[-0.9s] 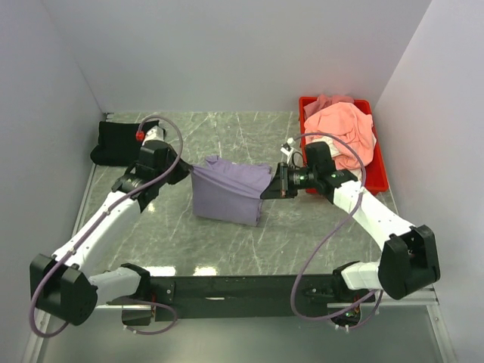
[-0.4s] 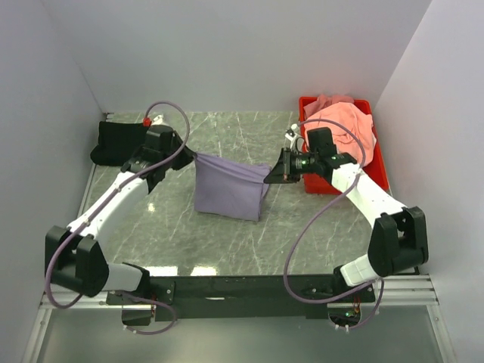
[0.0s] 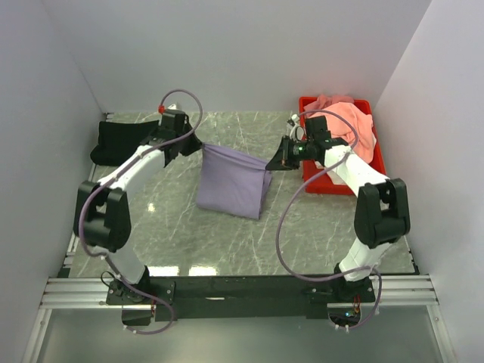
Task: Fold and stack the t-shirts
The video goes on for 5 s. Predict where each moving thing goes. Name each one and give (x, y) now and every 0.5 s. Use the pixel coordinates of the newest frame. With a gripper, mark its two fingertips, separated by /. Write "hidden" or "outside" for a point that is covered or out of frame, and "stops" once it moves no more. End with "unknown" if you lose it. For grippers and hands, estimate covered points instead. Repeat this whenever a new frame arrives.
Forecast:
robot's left gripper: (202, 145)/(202, 145) (205, 149)/(205, 149) (208, 150)/(208, 150) (193, 147)/(212, 136) (209, 161)/(228, 152) (212, 177)/(230, 168) (203, 172)/(223, 163) (193, 180)/(214, 174) (211, 177)/(218, 175) (214, 175)/(214, 175) (206, 176)/(206, 176)
robot's right gripper: (267, 168)/(267, 168) (266, 165)/(266, 165) (268, 166)/(268, 166) (269, 152)/(281, 158) (242, 169)/(255, 172) (246, 182)/(259, 186) (252, 169)/(269, 171) (290, 178)/(312, 182) (298, 181)/(321, 185) stops

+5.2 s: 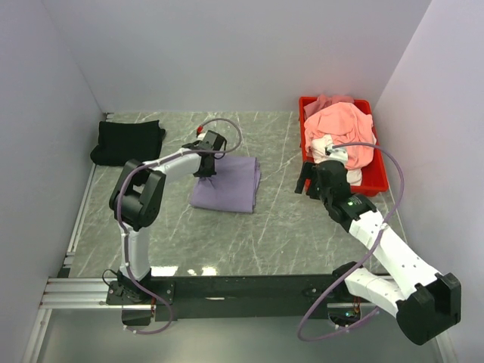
purple t-shirt: (226, 185) (212, 180) (197, 173) (182, 165) (158, 155) (154, 147) (142, 136) (136, 137) (129, 141) (125, 141) (125, 141)
robot's left gripper: (202, 174)/(203, 174) (185, 168)/(185, 168) (174, 158)/(175, 158) (162, 144)/(162, 144) (139, 133)/(139, 133) (140, 119)/(141, 119) (127, 107)/(128, 107) (108, 123)/(108, 123) (99, 132)/(99, 132) (90, 134)/(111, 128) (112, 107)/(135, 95)
robot's right gripper: (299, 181)/(322, 185) (304, 167)/(326, 173) (306, 163)/(328, 170) (304, 165)/(326, 171) (305, 163)/(328, 170) (304, 165)/(327, 171) (303, 166)/(326, 172) stops

